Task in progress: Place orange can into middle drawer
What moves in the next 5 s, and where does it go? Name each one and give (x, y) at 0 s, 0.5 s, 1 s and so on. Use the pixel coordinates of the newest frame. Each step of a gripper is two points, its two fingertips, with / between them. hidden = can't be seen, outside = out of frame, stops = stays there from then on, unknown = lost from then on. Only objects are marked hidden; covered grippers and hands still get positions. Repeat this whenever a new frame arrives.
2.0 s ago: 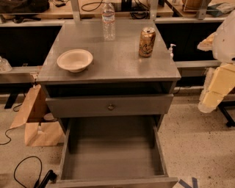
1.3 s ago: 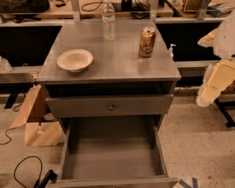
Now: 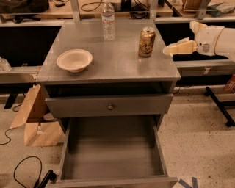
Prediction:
orange soda can: (147, 42) (147, 42) (147, 42) (147, 42) (144, 42) (142, 43) (142, 43) (140, 42) (140, 34) (143, 42) (147, 71)
robot gripper: (165, 51)/(191, 24) (158, 51)/(182, 24) (146, 52)/(167, 25) (136, 51)/(154, 27) (135, 47)/(148, 30) (134, 44)/(143, 32) (134, 42)/(141, 33) (132, 42)/(139, 32) (130, 35)/(141, 23) (133, 45)/(146, 28) (137, 75)/(150, 57)

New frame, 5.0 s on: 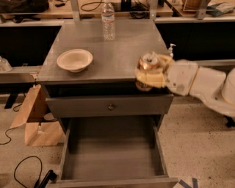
orange soda can: (147, 71) (138, 102) (135, 113) (118, 124) (104, 135) (101, 144) (98, 149) (98, 149) (97, 148) (98, 155) (98, 157)
robot gripper: (137, 75)/(150, 57) (128, 106)/(138, 89) (126, 116)/(134, 100) (110, 128)/(116, 113) (97, 140)/(103, 125) (94, 148)/(99, 135) (92, 153)/(97, 140) (91, 153)/(96, 140) (90, 153)/(95, 140) (91, 163)/(100, 135) (96, 168)/(105, 133)

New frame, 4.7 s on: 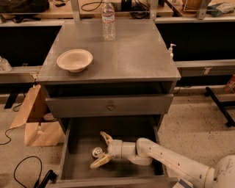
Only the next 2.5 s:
robot gripper: (91, 166)/(102, 133) (98, 168)/(107, 133) (104, 170)/(113, 133) (121, 181)/(128, 138) (128, 180)/(133, 135) (129, 177)/(134, 131)

